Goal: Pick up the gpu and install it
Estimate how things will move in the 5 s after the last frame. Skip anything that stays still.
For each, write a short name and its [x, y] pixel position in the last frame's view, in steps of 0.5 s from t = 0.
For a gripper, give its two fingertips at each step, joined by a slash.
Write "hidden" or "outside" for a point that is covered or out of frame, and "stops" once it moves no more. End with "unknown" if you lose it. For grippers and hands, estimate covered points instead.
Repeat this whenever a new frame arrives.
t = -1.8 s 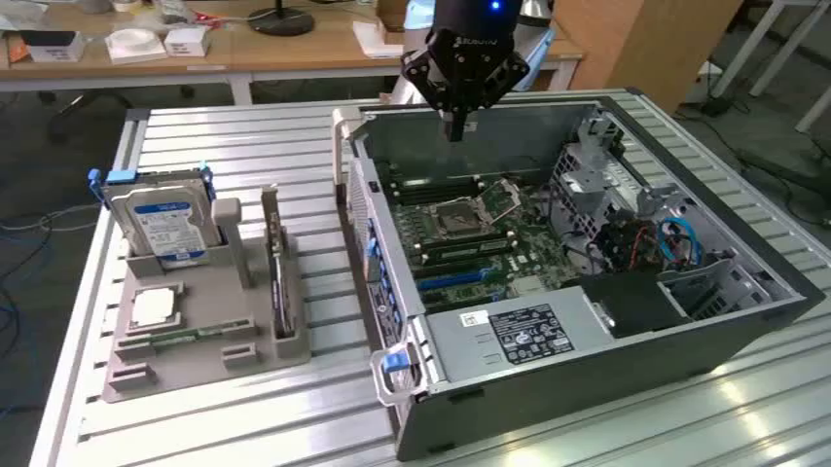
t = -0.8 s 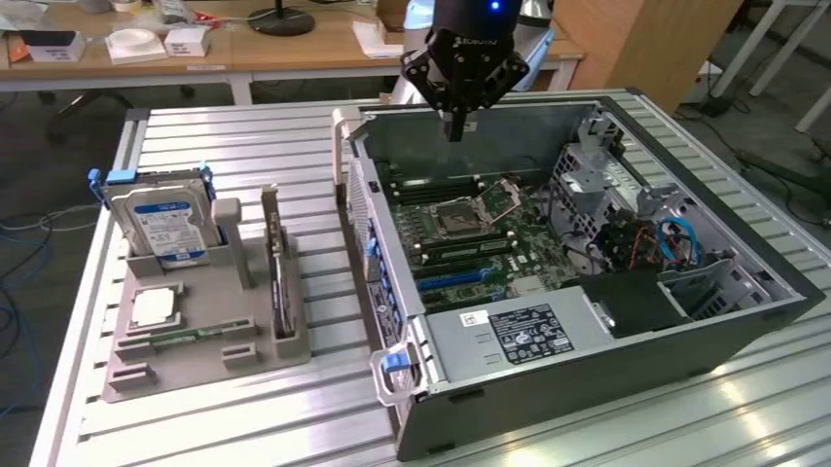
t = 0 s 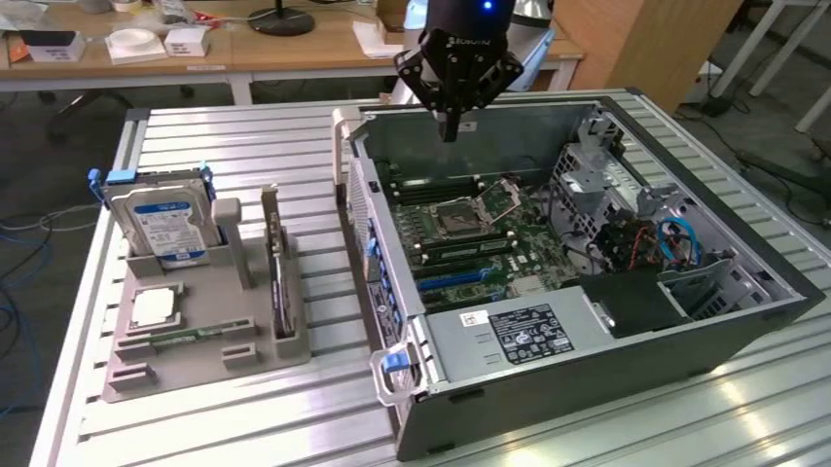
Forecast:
gripper: [446, 140]/[446, 140] [440, 141]/[440, 141] [436, 141]/[436, 141] [433, 142]/[433, 142] [429, 142]/[429, 142] [425, 142]/[425, 142] [420, 143]/[420, 143] [416, 143]/[415, 143] [411, 143]/[411, 143] [407, 144]/[407, 144] [403, 144]/[403, 144]

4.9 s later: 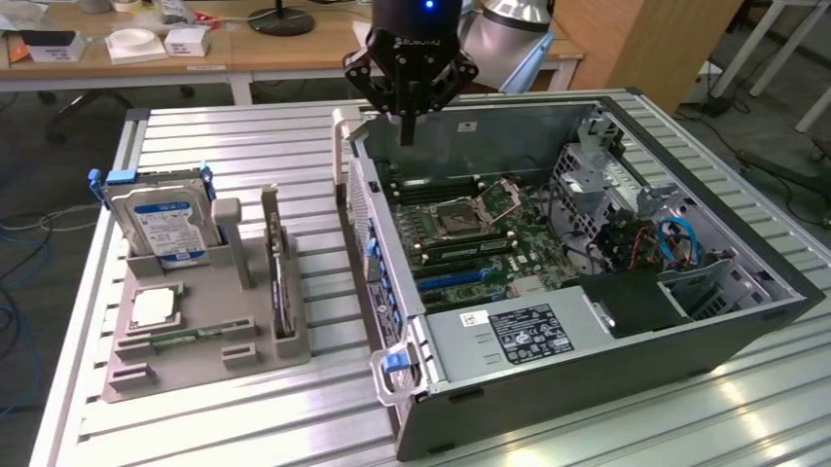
gripper: [404, 144]/[404, 144] [400, 145]/[399, 145] [395, 145]/[395, 145] [391, 145]/[391, 145] [387, 146]/[387, 146] [383, 146]/[383, 146] [380, 146]/[380, 146] [377, 147]/[376, 147] [373, 147]/[372, 147] [368, 147]/[368, 147] [364, 148]/[364, 148]

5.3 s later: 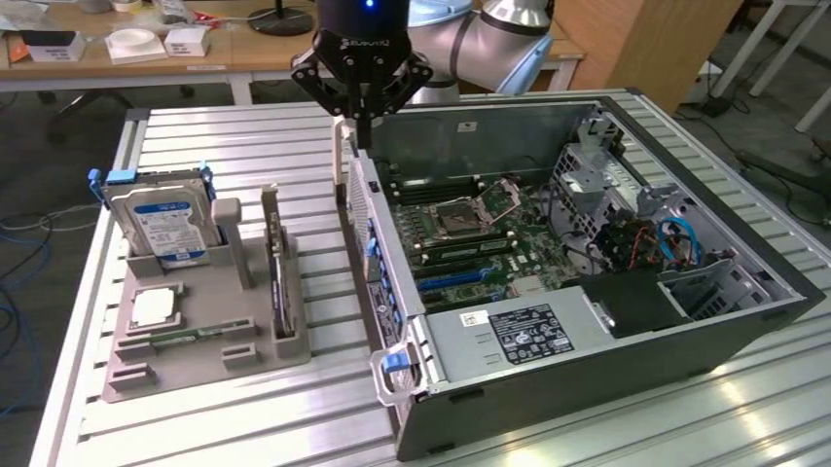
gripper: [362, 148]/[362, 148] [358, 148]/[358, 148] [354, 149]/[354, 149] [350, 149]/[349, 149] [345, 149]/[345, 149] [341, 150]/[341, 150] [336, 150]/[336, 150] [332, 151]/[332, 151] [327, 151]/[327, 151] [322, 152]/[322, 152] [318, 152]/[318, 152]

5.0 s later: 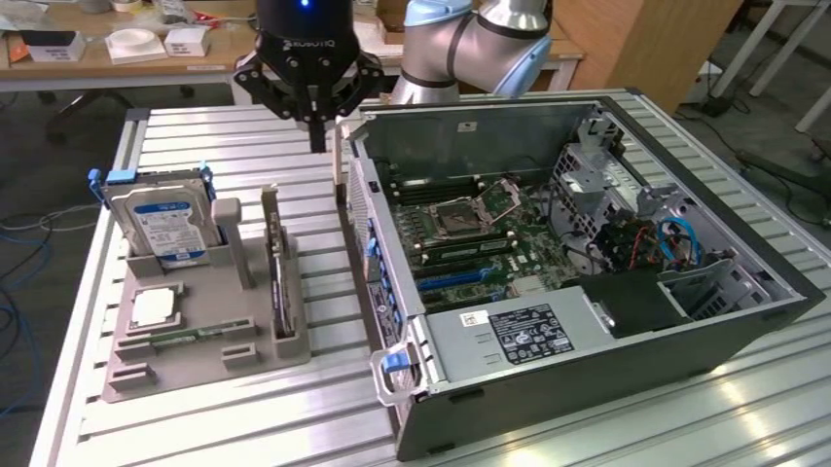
gripper: [318, 152]/[318, 152] [313, 152]/[313, 152] [308, 153]/[308, 153] [304, 153]/[303, 154] [299, 154]/[298, 154] [294, 154]/[294, 154] [289, 155]/[289, 155] [284, 155]/[284, 155] [279, 156]/[278, 156] [273, 157]/[273, 157] [267, 157]/[267, 157]

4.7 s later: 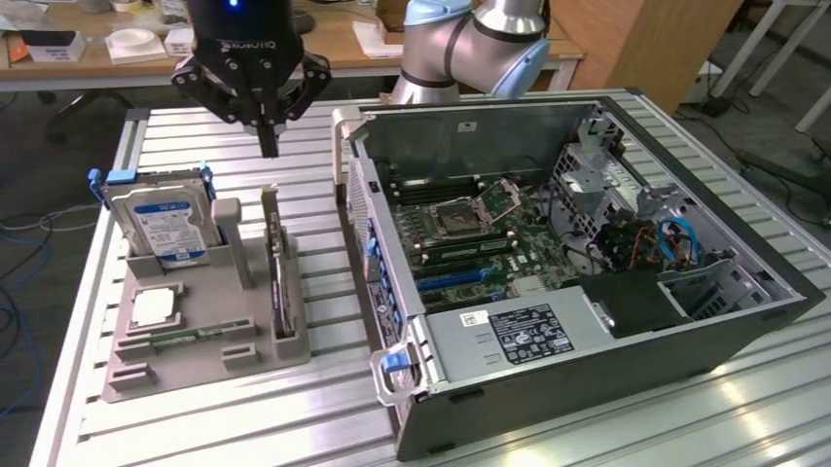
gripper: [271, 157]/[271, 157] [264, 158]/[264, 158] [258, 158]/[258, 158] [252, 159]/[251, 159] [246, 159]/[246, 159] [246, 159]/[246, 159] [246, 159]/[246, 159] [246, 160]/[246, 160] [252, 159]/[239, 160] [262, 158]/[229, 160] [262, 159]/[228, 161]

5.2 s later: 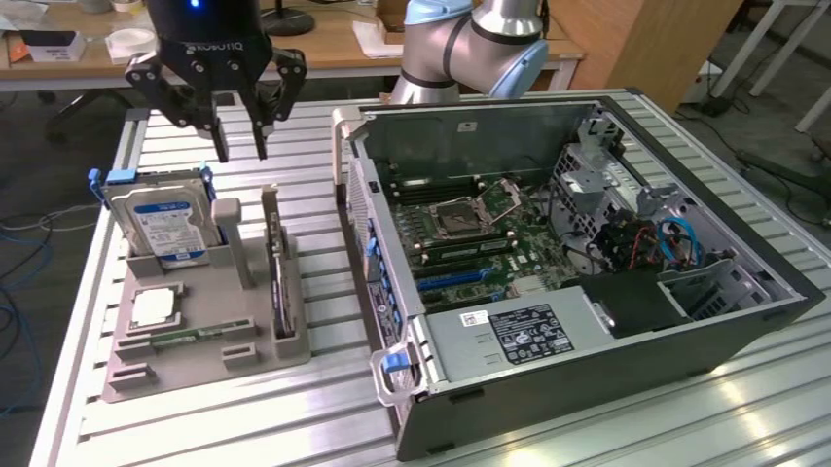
gripper: [262, 158]/[228, 161] [261, 158]/[227, 162] [262, 161]/[227, 165] [262, 166]/[227, 170] [263, 172]/[227, 176] [263, 177]/[228, 181] [264, 183]/[229, 187] [265, 187]/[230, 191] stops

